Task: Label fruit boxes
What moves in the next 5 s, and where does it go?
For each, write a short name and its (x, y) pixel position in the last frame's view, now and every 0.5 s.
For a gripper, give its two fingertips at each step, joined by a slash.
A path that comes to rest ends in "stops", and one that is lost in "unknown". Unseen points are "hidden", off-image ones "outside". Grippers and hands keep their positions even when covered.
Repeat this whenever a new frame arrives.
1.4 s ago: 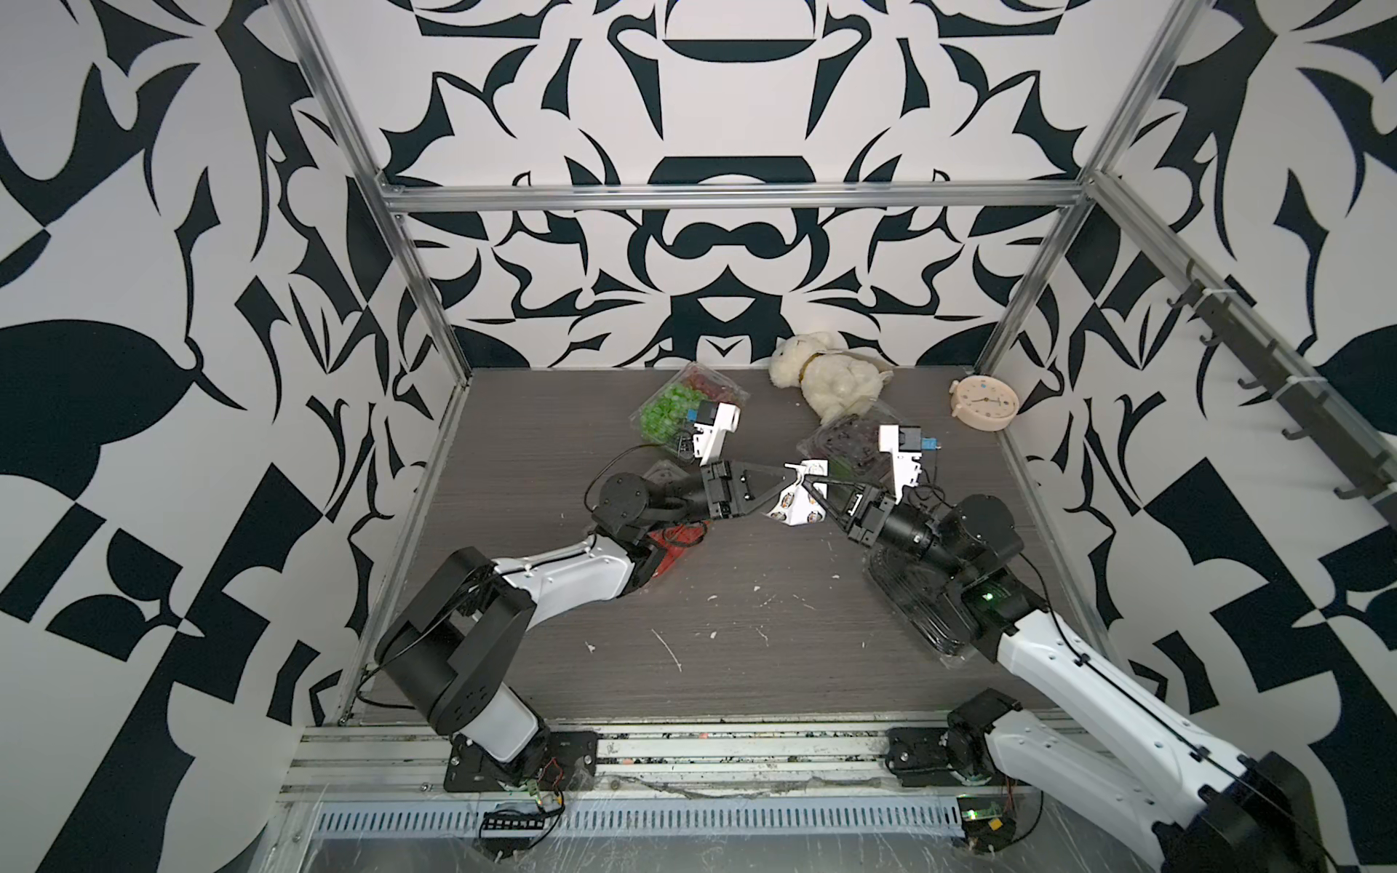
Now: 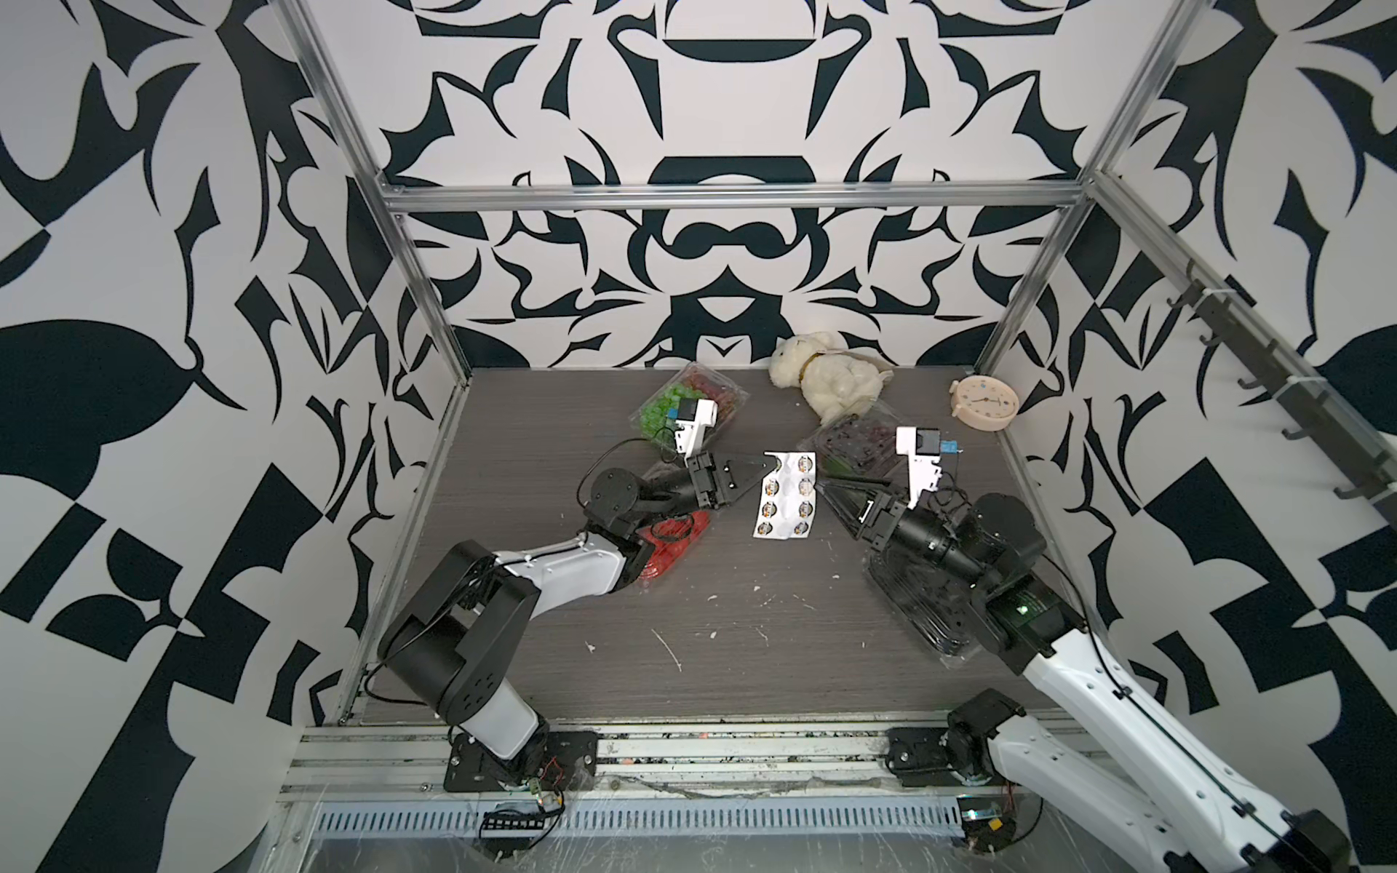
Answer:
robot's right gripper: (817, 481)/(825, 477) (791, 470)/(795, 469) (782, 466)/(786, 465) stops

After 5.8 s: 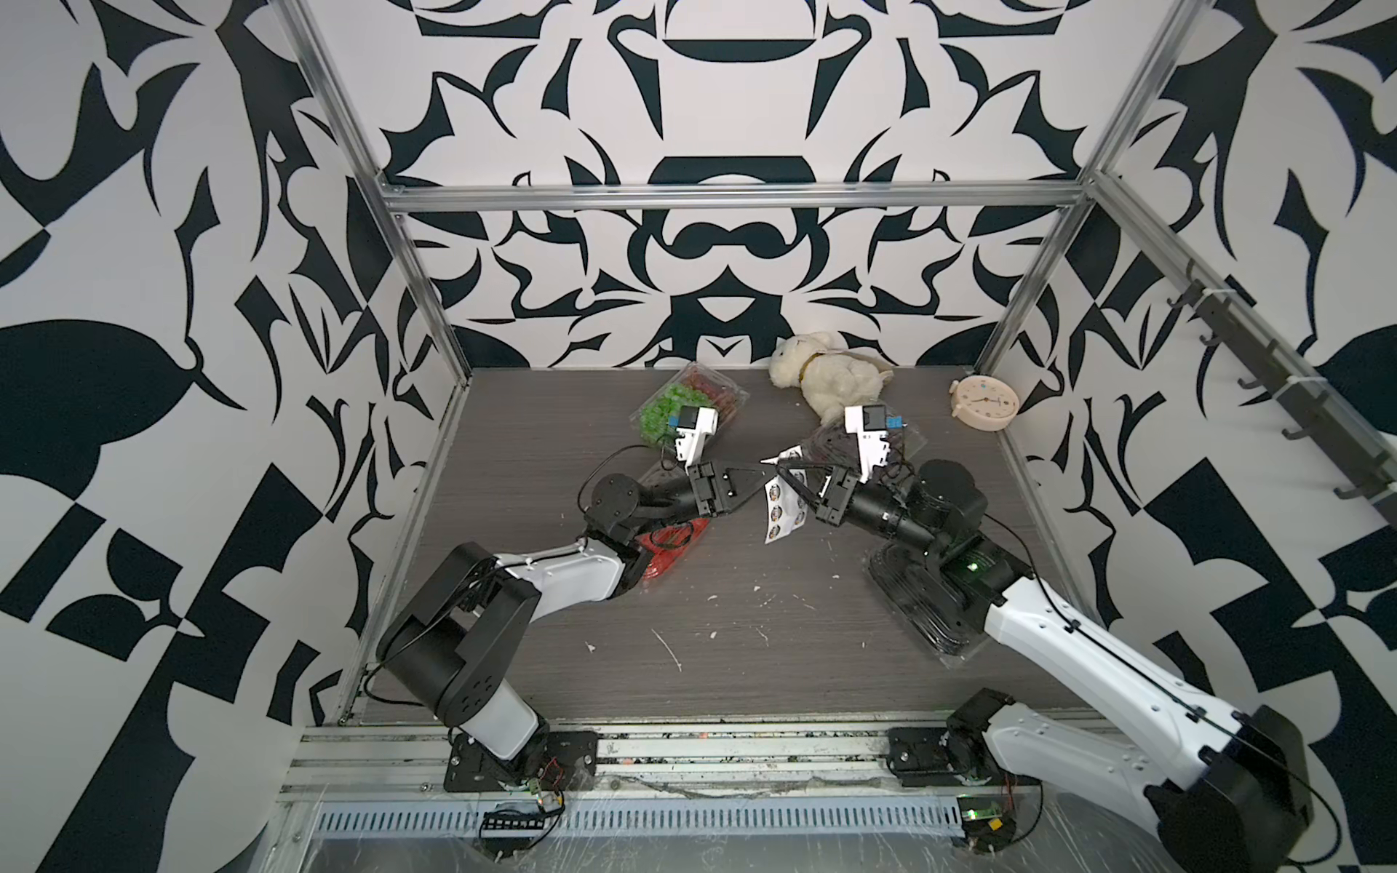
robot's left gripper: (776, 471)/(775, 470) (773, 483)/(772, 482) (779, 489)/(779, 488) (782, 491)/(781, 490) stops

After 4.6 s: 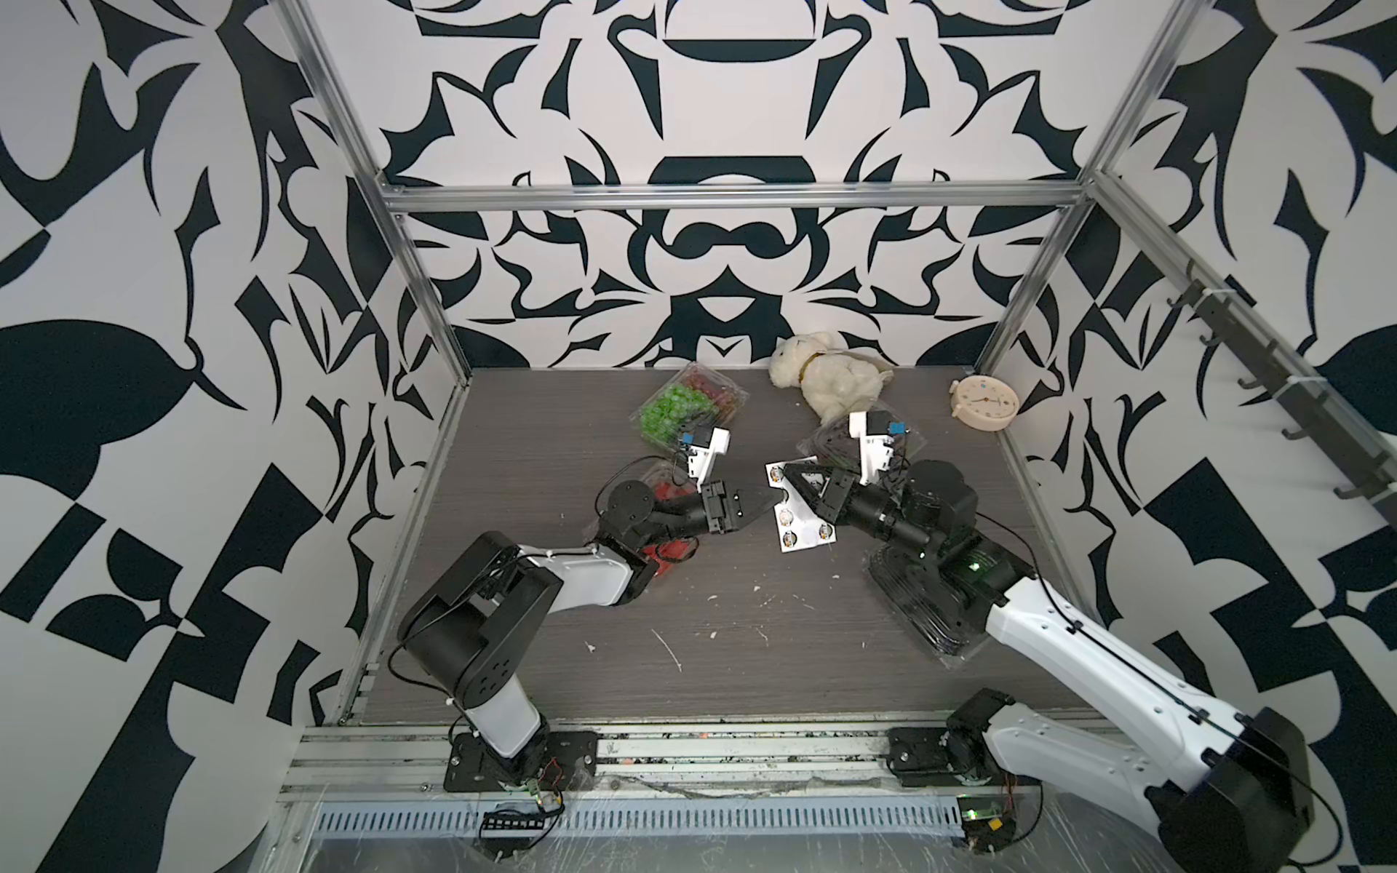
white sticker sheet: (801, 504) (799, 509) (801, 511) (791, 501) (764, 469) (745, 472) stops
small round fruit sticker: (779, 471) (779, 475) (781, 476) (790, 466) (874, 485) hidden hidden hidden hidden hidden hidden
robot's left gripper: (782, 494)/(782, 494) (785, 499)/(785, 499) (786, 500)/(786, 500) (772, 489)/(772, 489) (745, 462)/(745, 462) (721, 465)/(721, 465) stops
robot's right gripper: (785, 468)/(790, 469) (779, 472)/(784, 473) (782, 470)/(782, 470) (793, 464)/(793, 464) (871, 478)/(871, 478) (932, 554)/(932, 554) (944, 571)/(944, 571) (946, 579)/(947, 579) (942, 570)/(951, 577) (940, 574)/(944, 577) (948, 584)/(954, 589)

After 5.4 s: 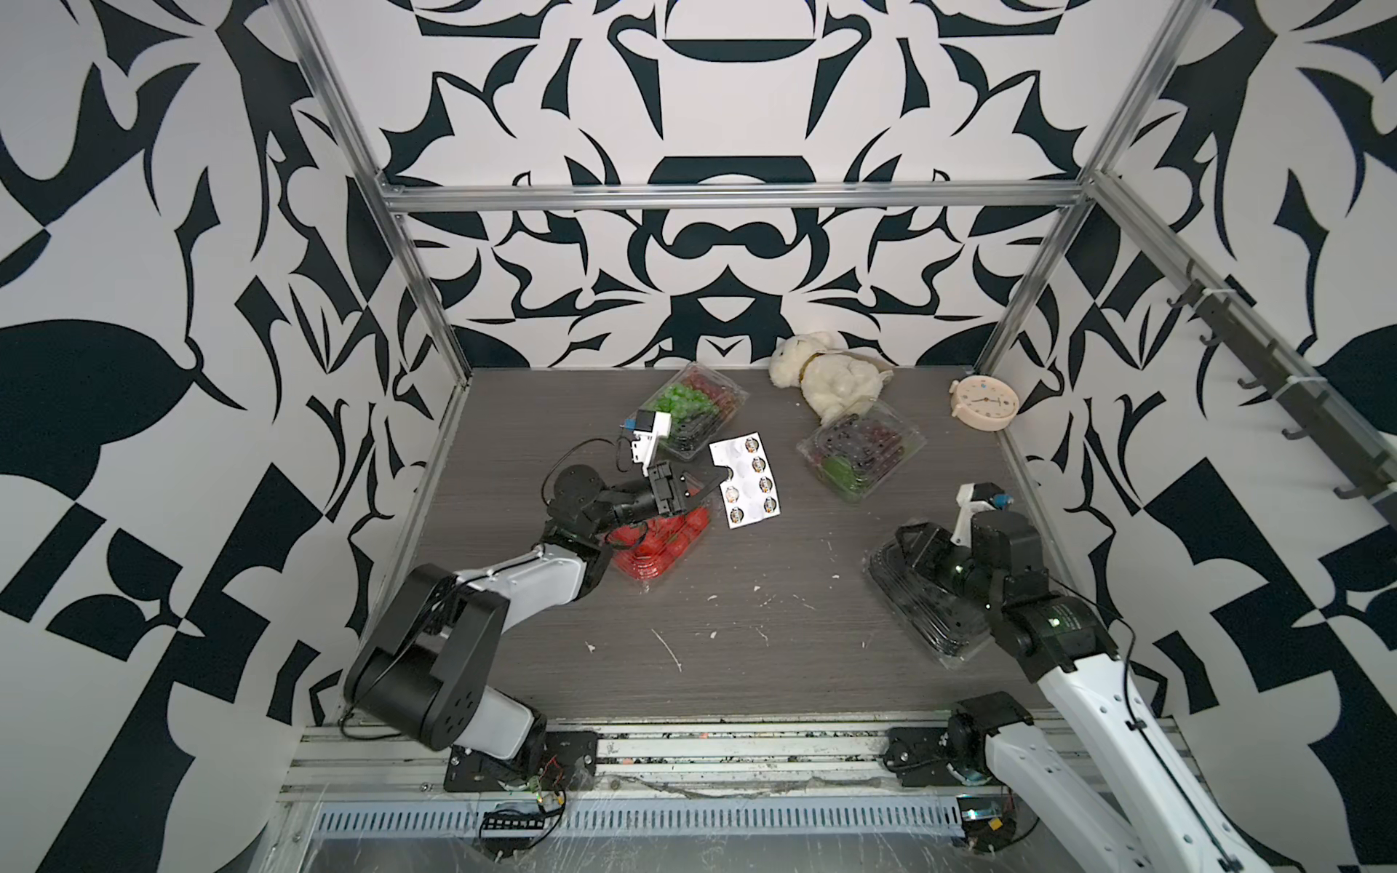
white sticker sheet: (744, 480) (766, 465) (784, 469) (786, 469) (788, 469) (790, 469) (794, 467) (794, 465) (797, 467) (806, 471) (808, 478)
robot's left gripper: (726, 471)/(726, 471) (749, 457)/(749, 457) (763, 459)/(763, 459) (763, 456)/(763, 456) (769, 456)/(769, 456) (774, 456)/(774, 456) (775, 459)/(775, 459) (775, 456)/(775, 456) (780, 457)/(780, 457) stops
robot's right gripper: (896, 530)/(912, 540) (816, 464)/(824, 471) (782, 451)/(783, 455) (781, 455)/(782, 456) (780, 459)/(780, 459) (781, 460)/(781, 460) (790, 457)/(790, 457) (790, 456)/(790, 456) (790, 457)/(790, 457) (802, 462)/(802, 462) (806, 467)/(806, 467)

